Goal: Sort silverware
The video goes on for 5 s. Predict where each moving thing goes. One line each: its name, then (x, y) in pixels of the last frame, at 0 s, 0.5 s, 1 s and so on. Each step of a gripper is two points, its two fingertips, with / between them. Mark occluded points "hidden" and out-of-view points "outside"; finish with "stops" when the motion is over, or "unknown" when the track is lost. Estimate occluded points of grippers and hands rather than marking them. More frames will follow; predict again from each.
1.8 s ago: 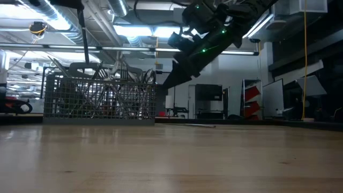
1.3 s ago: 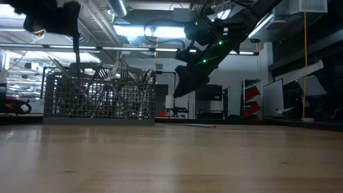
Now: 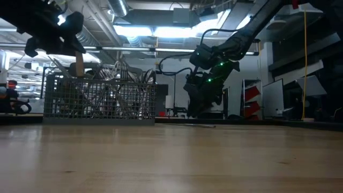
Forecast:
silver table knife: (189, 125) (188, 125) (182, 125) (180, 125) (180, 125) (180, 125) (180, 124) stops
robot's left gripper: (81, 54)/(86, 52) (84, 52)/(88, 49) stops
robot's right gripper: (187, 116)/(192, 117) (189, 124)/(194, 125) (182, 125)/(187, 126) (175, 118)/(180, 119) (179, 127)/(184, 126) (186, 133)/(188, 132) (197, 139)/(198, 139) (190, 131)/(192, 131) (183, 122)/(185, 122) (182, 119)/(184, 118) (183, 101)/(184, 101)

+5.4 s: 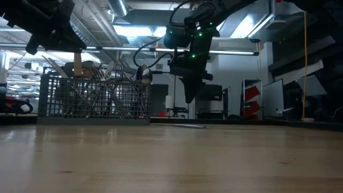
silver table knife: (178, 126) (178, 126) (178, 126) (178, 127) (178, 128) (171, 131) (162, 135) stops
robot's left gripper: (83, 50)/(87, 47) (83, 50)/(87, 47) (83, 51)/(87, 47) (83, 51)/(87, 47) (83, 51)/(87, 48) (85, 52)/(89, 48) (102, 37)/(101, 29) (132, 42)/(129, 35) (169, 95)/(167, 93) (164, 123)/(161, 124) (159, 125)/(156, 126)
robot's right gripper: (188, 103)/(189, 103) (195, 92)/(196, 92) (182, 109)/(182, 110) (183, 125)/(183, 125) (187, 132)/(188, 132) (185, 137)/(185, 137) (164, 112)/(164, 113) (186, 35)/(186, 37) (224, 29)/(224, 30) (236, 31)/(236, 32) (239, 29)/(239, 30)

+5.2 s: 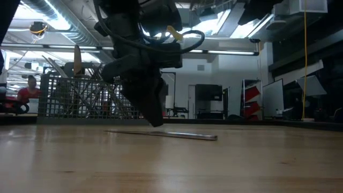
silver table knife: (162, 135) (162, 135) (148, 134) (123, 127) (95, 117) (79, 103) (77, 82) (87, 73) (98, 63) (105, 55) (105, 48)
robot's left gripper: (160, 125)/(157, 126) (157, 139)/(153, 141) (137, 144)/(136, 144) (138, 120)/(138, 120) (102, 119)/(101, 119) (78, 115)/(77, 115) (77, 81)/(76, 81) (94, 68)/(93, 68) (107, 66)/(106, 65) (109, 54)/(109, 54) (110, 48)/(110, 48)
robot's right gripper: (241, 25)/(240, 25) (244, 20)/(244, 21) outside/(258, 0) outside (260, 25)/(259, 25) (258, 29)/(258, 30) (258, 29)/(258, 29) (258, 29)/(258, 29) (266, 23)/(265, 24) (268, 27)/(268, 27) (266, 27)/(266, 27)

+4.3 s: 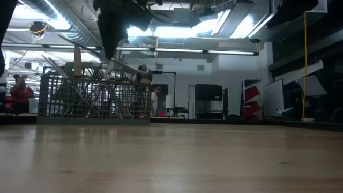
silver table knife: (105, 57) (105, 50) (104, 45) (103, 42) (101, 39) (100, 37) (100, 37) (100, 37) (100, 37) (102, 38) (106, 43)
robot's left gripper: (109, 60)/(108, 59) (110, 49)/(109, 49) (109, 46)/(109, 46) (105, 39)/(105, 39) stops
robot's right gripper: (268, 26)/(268, 27) (268, 27)/(268, 27) (265, 43)/(264, 44) (233, 29)/(233, 29) (192, 36)/(194, 35) (145, 45)/(148, 38) (128, 48)/(131, 39) (131, 51)/(134, 43) (131, 52)/(133, 44) (131, 51)/(131, 50) (135, 55)/(136, 54)

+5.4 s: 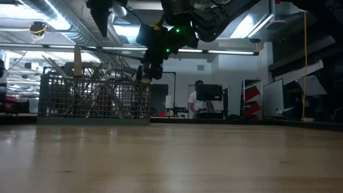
robot's left gripper: (105, 38)/(105, 38) (82, 9)/(83, 8) (84, 11)/(85, 9) (105, 6)/(105, 4) (117, 9)/(117, 8) outside outside outside outside outside outside
robot's right gripper: (142, 61)/(142, 61) (153, 43)/(154, 43) (141, 28)/(141, 28) (135, 13)/(135, 13) (135, 8)/(135, 9) (135, 9)/(135, 10) (135, 9)/(135, 10) (135, 12)/(135, 13) stops

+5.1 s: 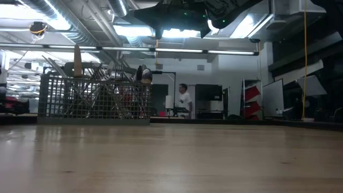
silver table knife: hidden hidden hidden hidden (85, 25) (76, 36) (75, 54) (76, 73) (76, 85) stops
robot's left gripper: outside outside outside outside outside (80, 18)/(80, 18) (77, 30)/(77, 30) (76, 30)/(77, 29) (73, 19)/(75, 16) (75, 18)/(74, 13) (91, 26)/(89, 21)
robot's right gripper: (135, 12)/(135, 13) (135, 13)/(135, 13) (135, 13)/(134, 15) (136, 16)/(136, 23) (146, 39)/(146, 46) (147, 35)/(146, 42) (147, 35)/(146, 42) (147, 35)/(146, 42) (156, 23)/(155, 30) (196, 18)/(194, 25) (225, 39)/(226, 44)

